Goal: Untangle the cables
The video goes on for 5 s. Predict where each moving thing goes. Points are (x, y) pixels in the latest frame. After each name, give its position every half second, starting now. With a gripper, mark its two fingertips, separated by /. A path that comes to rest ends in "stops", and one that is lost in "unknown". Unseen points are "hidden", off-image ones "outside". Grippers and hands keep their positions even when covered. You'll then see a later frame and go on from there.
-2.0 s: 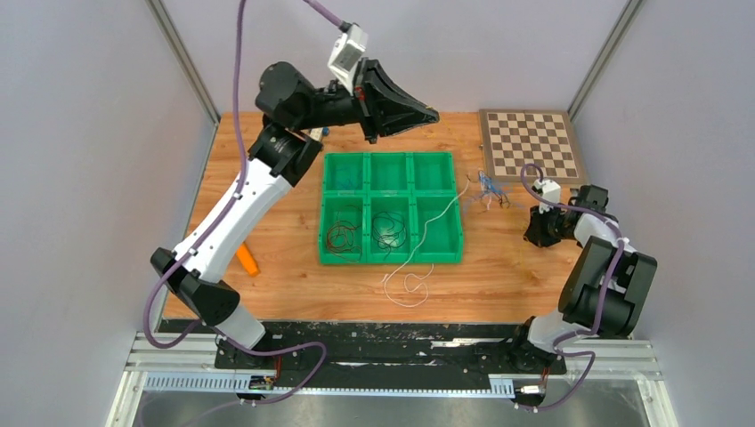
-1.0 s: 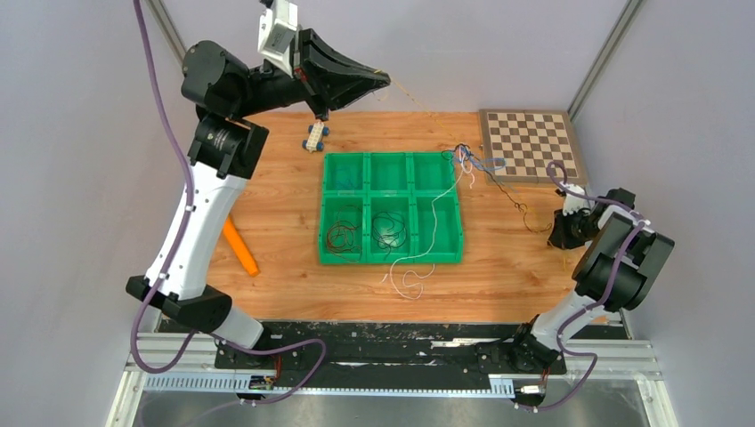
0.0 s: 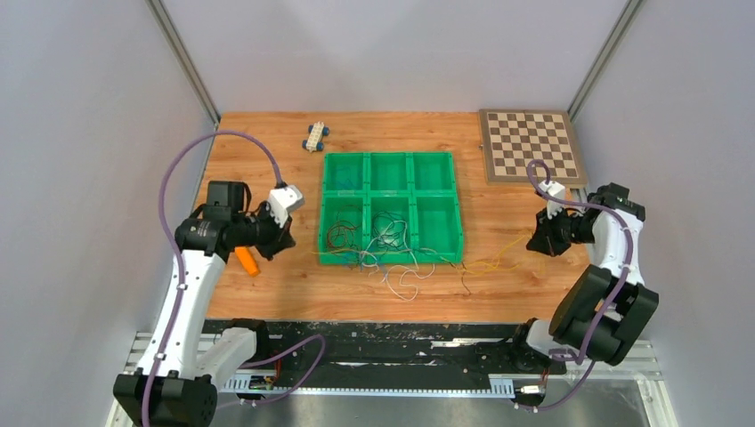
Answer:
blue cable: (385, 256) (388, 276) (395, 286) (402, 274) (396, 208) (376, 266) (367, 256) (381, 238) (388, 222) (408, 217) (447, 212)
yellow cable: (349, 250) (353, 273) (361, 280) (368, 262) (367, 186) (367, 243) (380, 221) (392, 205) (383, 189) (387, 196) (423, 210)
yellow cable: (501, 259) (526, 255) (530, 258) (529, 252) (509, 213) (404, 296) (398, 322) (401, 298) (404, 285) (413, 283) (434, 281)
white cable: (398, 259) (398, 261) (400, 265) (403, 265) (405, 249) (400, 268) (397, 267) (401, 263) (404, 257) (413, 256) (436, 257)
dark brown cable: (434, 263) (451, 268) (457, 273) (461, 263) (450, 210) (383, 267) (375, 267) (387, 251) (395, 242) (412, 244) (445, 248)
robot's left gripper: (294, 242)/(294, 242) (295, 281)/(295, 281) (316, 263)/(316, 263) (325, 261)/(325, 261) (313, 143)/(313, 143) (347, 220)/(347, 220) (398, 167)/(398, 167) (403, 158)/(403, 158) (395, 137)/(396, 147) (321, 166)/(332, 185) (362, 200)/(363, 222)
robot's right gripper: (528, 246)/(528, 246) (561, 254)/(562, 253) (570, 244)/(571, 244) (567, 239)/(568, 238) (576, 196)/(577, 196) (544, 242)/(564, 227) (450, 224)/(460, 193) (397, 238)/(404, 204) (380, 220)/(380, 218) (399, 217)/(399, 215) (451, 205)/(452, 203)

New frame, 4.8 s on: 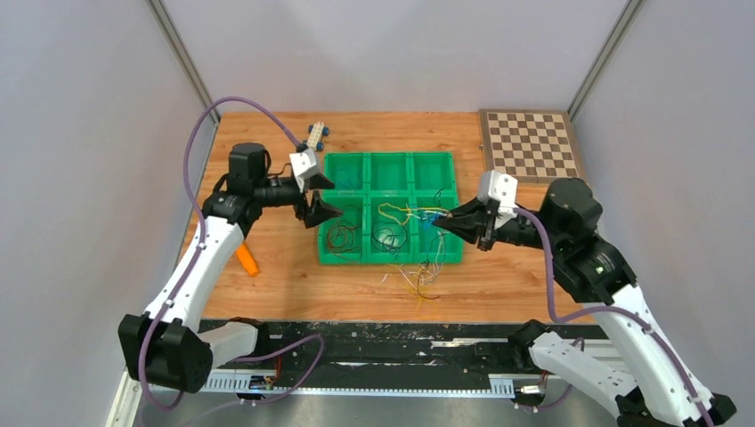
blue cable: (431, 219) (480, 198) (502, 188) (491, 196) (488, 202) (484, 208) (489, 218) (487, 207) (472, 198) (474, 203) (471, 206)
yellow cable: (407, 213) (455, 203) (482, 193) (474, 202) (470, 207) (457, 193) (473, 216) (475, 223) (470, 215) (469, 219) (459, 223)
yellow cable: (422, 281) (457, 282) (473, 286) (472, 289) (472, 290) (473, 293) (473, 296) (473, 290) stops
white cable: (422, 259) (464, 251) (483, 246) (479, 247) (478, 248) (477, 254) (483, 252) (483, 248) (472, 240) (469, 246) (465, 246)
dark brown cable: (431, 249) (473, 246) (495, 246) (489, 249) (487, 251) (490, 263) (499, 265) (492, 257) (456, 249) stops
robot's left gripper: (335, 187)/(343, 212) (416, 198)/(413, 211) (466, 185)/(465, 204) (481, 183)/(483, 199) (482, 194)/(483, 196) (470, 154)/(470, 154) (417, 58)/(417, 58) (407, 128)/(411, 144) (463, 203)/(464, 215) (475, 192)/(478, 205) (471, 192)/(471, 192)
robot's right gripper: (431, 219)/(431, 217) (522, 183)/(523, 182) (496, 211)/(497, 210) (487, 216)/(487, 215) (486, 218)/(487, 217) (489, 224)/(492, 222) (509, 241)/(511, 239) (501, 207)/(502, 207) (476, 209)/(476, 209) (473, 215)/(473, 214) (471, 213)/(481, 202)

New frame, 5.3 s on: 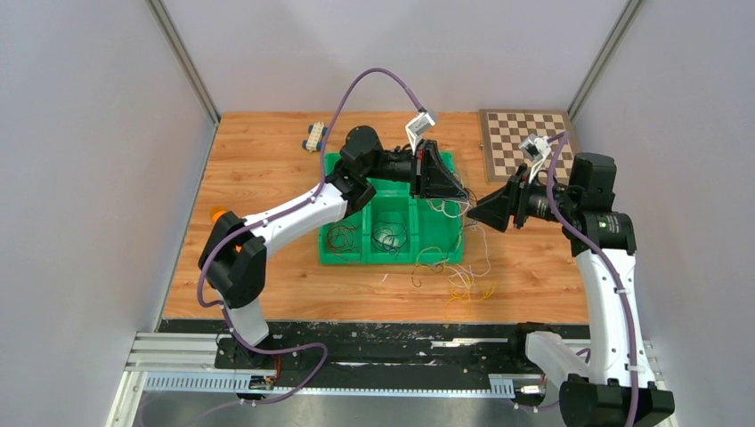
dark brown cable: (448, 244) (448, 247) (446, 243) (441, 232) stops
robot's left gripper: (469, 195)/(469, 195) (475, 194)/(475, 194) (456, 170)/(458, 179) (424, 194)/(424, 198) (452, 211)/(452, 214) (445, 215)/(445, 220) (447, 210)/(448, 217) (455, 203)/(456, 211) (459, 202)/(459, 202) (448, 209)/(448, 219) (446, 212)/(446, 213)
robot's right gripper: (468, 212)/(476, 203) (465, 208)/(467, 205) (466, 206)/(466, 206) (465, 198)/(465, 198) (461, 200)/(461, 200) (461, 196)/(461, 196) (461, 194)/(461, 194) (461, 196)/(462, 195) (460, 197)/(460, 197) (459, 198)/(459, 197) (459, 204)/(459, 203)

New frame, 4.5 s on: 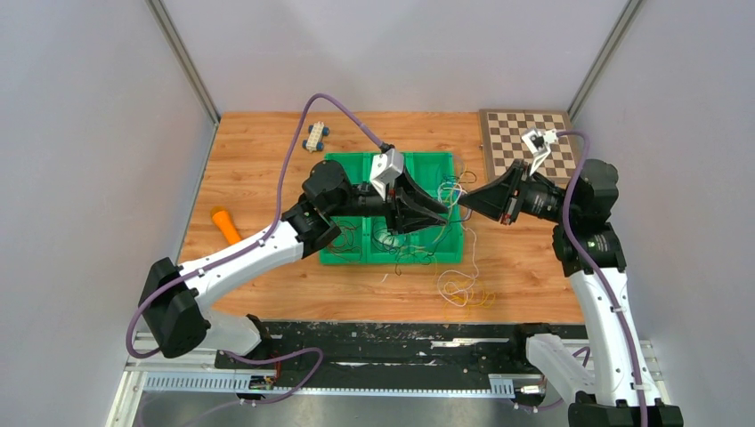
blue cable: (454, 201) (452, 202) (453, 201) (452, 201) (447, 187) (428, 149) (390, 76) (365, 84) (350, 123) (345, 165) (344, 176)
yellow cable: (441, 228) (441, 229) (441, 229) (441, 229) (446, 220) (455, 218) (476, 230) (502, 234) (519, 235) stops
white cable: (457, 242) (457, 245) (457, 245) (457, 245) (462, 241) (475, 243) (484, 260) (490, 260) stops
dark brown cable: (439, 225) (439, 230) (439, 231) (439, 231) (454, 212) (473, 220) (498, 239) (518, 238) (528, 234) stops
robot's left gripper: (448, 210)/(448, 220) (446, 212)/(446, 213) (451, 212)/(451, 215) (453, 210)/(453, 210) (405, 178)/(405, 178) (385, 114)/(385, 114) (351, 6)/(351, 6) (346, 28)/(346, 28) (327, 90)/(327, 90) (336, 141)/(336, 141) (326, 139)/(326, 139)
robot's right gripper: (458, 198)/(459, 198) (459, 204)/(459, 203) (458, 204)/(458, 204) (457, 203)/(458, 202) (479, 194)/(480, 193) (493, 206)/(494, 205) (520, 236)/(521, 236) (546, 239)/(547, 239) (545, 230)/(546, 230) stops

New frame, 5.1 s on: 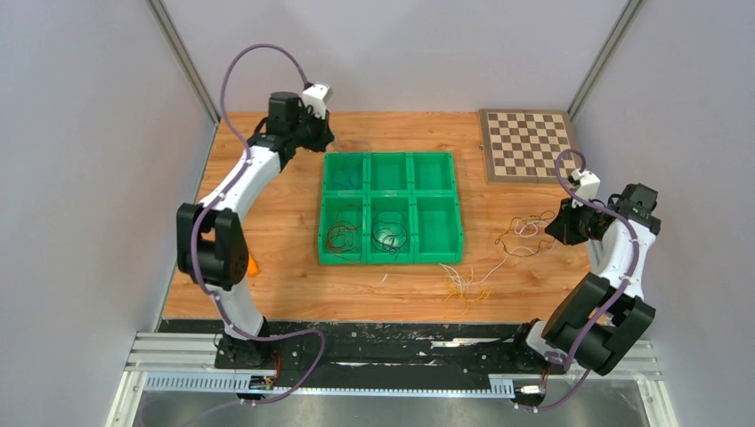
yellow cable: (519, 234) (526, 229) (526, 229) (526, 229) (521, 226) (492, 207) (474, 206) (467, 217) (465, 220) (464, 223) (486, 172)
white cable: (494, 256) (499, 251) (499, 251) (499, 251) (497, 250) (484, 246) (478, 246) (476, 248) (476, 250) (475, 251) (470, 254)
dark brown cable: (528, 232) (531, 223) (531, 223) (531, 222) (526, 220) (501, 209) (489, 207) (488, 211) (487, 214) (486, 216) (491, 233)
robot's left gripper: (334, 138)/(334, 138) (348, 182)/(348, 182) (338, 172)/(338, 172) (340, 173)/(340, 173) (342, 181)/(349, 186) (364, 126)/(379, 146) (460, 189)/(462, 209) (465, 210)/(465, 218) (467, 214)/(467, 220) (477, 211)/(477, 211) (489, 143)/(489, 143)
robot's right gripper: (546, 229)/(547, 229) (548, 220)/(549, 220) (546, 220)/(547, 220) (545, 219)/(546, 218) (545, 219)/(546, 219) (530, 192)/(530, 192) (511, 198)/(511, 197) (509, 202)/(510, 201) (509, 201)/(510, 200) (508, 206)/(509, 205) (504, 230)/(505, 229)

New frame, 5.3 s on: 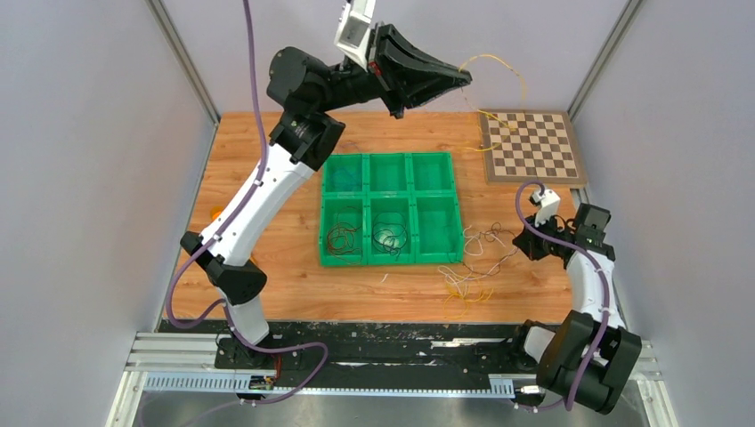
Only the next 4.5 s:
yellow cable: (494, 105) (442, 112) (410, 143) (391, 161) (392, 161) (391, 168) (389, 175) stops
white cable: (474, 259) (492, 258) (492, 255) (492, 252) (492, 252) (492, 252) (492, 250) (492, 252) (493, 248) (495, 242)
dark brown cable: (490, 248) (507, 257) (516, 243) (521, 235) (521, 235) (521, 234) (519, 231) (513, 243) (507, 246) (502, 245)
robot's left gripper: (468, 74)/(468, 74) (440, 84)/(440, 84) (410, 110)/(410, 110) (398, 133)/(398, 133) (405, 112)/(405, 112) (384, 141)/(384, 141) (385, 176)/(385, 176) (377, 164)/(397, 176) (378, 159)/(393, 180) (367, 179)/(381, 200)
robot's right gripper: (513, 240)/(514, 240) (551, 229)/(552, 229) (557, 220)/(558, 220) (558, 213)/(559, 213) (556, 213)/(558, 213) (557, 213)/(558, 213) (551, 209)/(552, 209) (548, 206)/(553, 204) (482, 271)/(492, 246) (457, 293)/(459, 271)

